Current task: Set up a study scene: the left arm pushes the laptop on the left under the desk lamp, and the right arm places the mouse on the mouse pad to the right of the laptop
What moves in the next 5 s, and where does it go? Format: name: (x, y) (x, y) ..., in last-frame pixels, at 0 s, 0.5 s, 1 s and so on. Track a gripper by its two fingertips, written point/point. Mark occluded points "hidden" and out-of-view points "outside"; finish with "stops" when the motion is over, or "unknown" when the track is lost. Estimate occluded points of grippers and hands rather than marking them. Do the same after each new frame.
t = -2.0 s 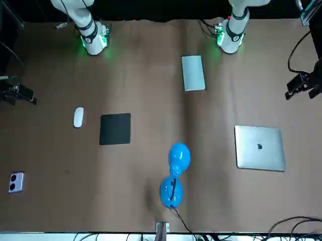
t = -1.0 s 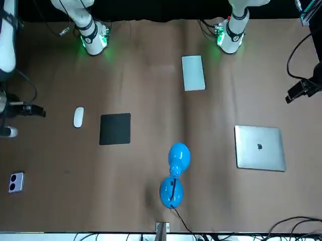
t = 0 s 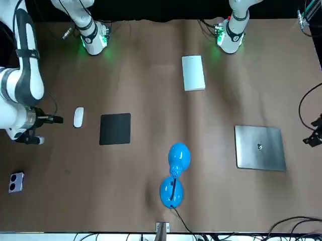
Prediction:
silver laptop: (260, 148) (260, 148) (260, 148) (260, 148) (260, 148) (258, 149) (253, 150) (249, 152) (242, 153) (235, 155) (225, 156)
white computer mouse: (78, 117) (78, 117) (78, 117) (78, 117) (78, 117) (78, 117) (78, 117) (78, 117) (78, 118) (81, 120) (91, 121)
left gripper: (62, 122)/(44, 120) (71, 120)/(54, 120) (78, 119)/(63, 118) (81, 117)/(67, 117) (83, 117)/(70, 116) (84, 117)/(72, 116) (84, 118)/(73, 117) (84, 118)/(73, 117) (84, 119)/(73, 118) (86, 120)/(76, 119) (96, 121)/(86, 120)
right gripper: (305, 142)/(312, 125) (298, 155)/(298, 135) (294, 156)/(291, 137) (291, 157)/(288, 137) (290, 156)/(287, 138) (286, 158)/(283, 139) (281, 160)/(277, 141) (275, 162)/(271, 143) (268, 163)/(265, 144) (260, 164)/(257, 146) (250, 165)/(247, 147)

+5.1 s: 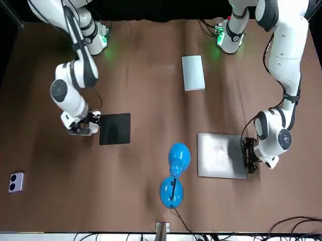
silver laptop: (222, 156) (214, 155) (202, 154) (188, 149) (176, 146) (168, 143) (162, 141) stops
white computer mouse: (95, 122) (101, 125) (107, 128) (111, 129) (113, 130) stops
left gripper: (100, 122)/(90, 120) (106, 125)/(96, 123) (112, 127)/(102, 125) (116, 128)/(106, 126) (118, 129)/(108, 127) (119, 129)/(109, 127) (120, 129)/(109, 127) (121, 129)/(107, 127) (111, 128)/(94, 126) (94, 125)/(76, 123) (67, 123)/(45, 121)
right gripper: (247, 166)/(244, 147) (239, 165)/(237, 147) (226, 164)/(224, 145) (211, 160)/(211, 142) (199, 156)/(199, 138) (191, 152)/(190, 134) (185, 148)/(184, 131) (186, 148)/(185, 131) (198, 150)/(198, 131) (217, 152)/(218, 131) (235, 149)/(243, 132)

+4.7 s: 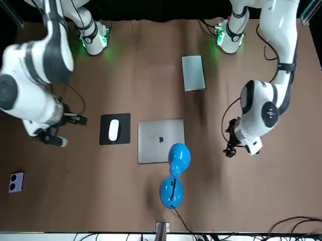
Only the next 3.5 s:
left gripper: (86, 123)/(67, 121) (59, 123)/(35, 120) (46, 123)/(21, 120) (43, 120)/(19, 119) (40, 117)/(17, 117) (39, 113)/(16, 113) (38, 109)/(16, 109) (38, 108)/(16, 108)
right gripper: (224, 151)/(226, 131) (239, 148)/(250, 133) (245, 139)/(262, 130) (258, 129)/(278, 124) (268, 118)/(289, 115) (273, 105)/(294, 102) (278, 93)/(299, 90) (280, 89)/(303, 87)

